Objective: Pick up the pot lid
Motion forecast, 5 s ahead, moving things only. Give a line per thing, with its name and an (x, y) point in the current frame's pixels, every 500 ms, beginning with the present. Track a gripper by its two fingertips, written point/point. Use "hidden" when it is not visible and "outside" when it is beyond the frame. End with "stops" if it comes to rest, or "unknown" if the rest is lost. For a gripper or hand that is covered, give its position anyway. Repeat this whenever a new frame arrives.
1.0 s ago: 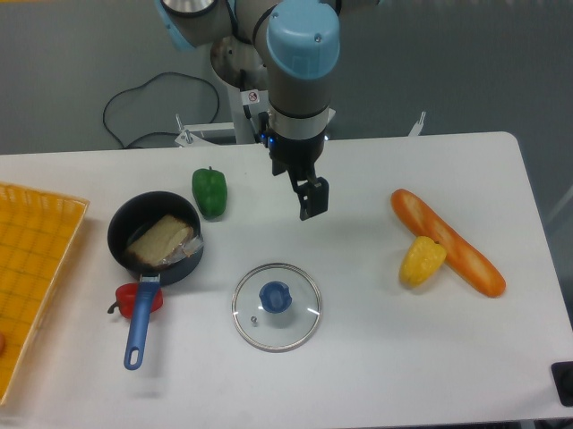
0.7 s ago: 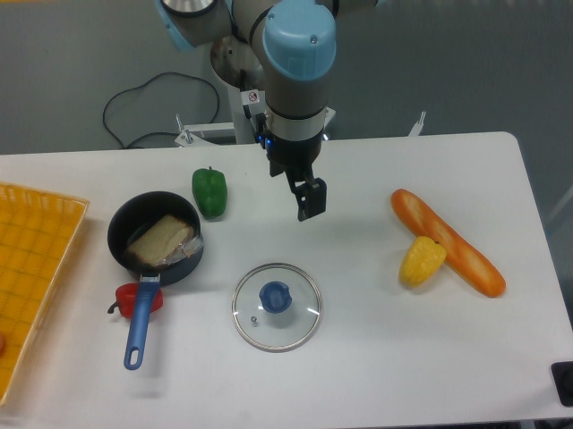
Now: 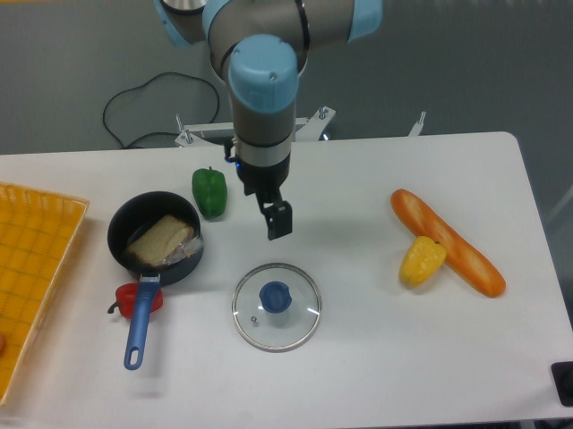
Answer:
gripper: (273, 234)/(250, 195) (255, 262)/(237, 220) (254, 287)/(237, 243) (267, 308)/(250, 265) (291, 320)/(274, 276) (296, 332)/(280, 289) (293, 329)/(277, 286) (291, 329)/(275, 286) (291, 329)/(275, 286) (288, 325)/(272, 282) (282, 324)/(266, 281)

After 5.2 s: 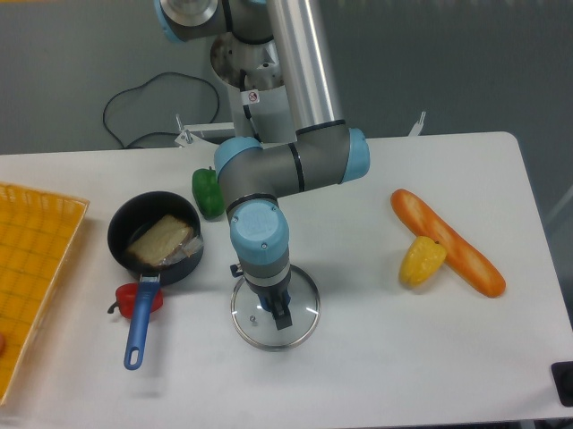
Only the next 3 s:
glass pot lid with blue knob: (275, 306) (274, 305) (274, 303) (272, 300) (267, 296) (250, 287) (240, 282)
gripper: (282, 322)/(266, 280) (279, 321)/(264, 279) (278, 316)/(268, 289) (279, 318)/(269, 289) (274, 306)/(263, 277) (249, 292)/(239, 262) (241, 288)/(231, 258)

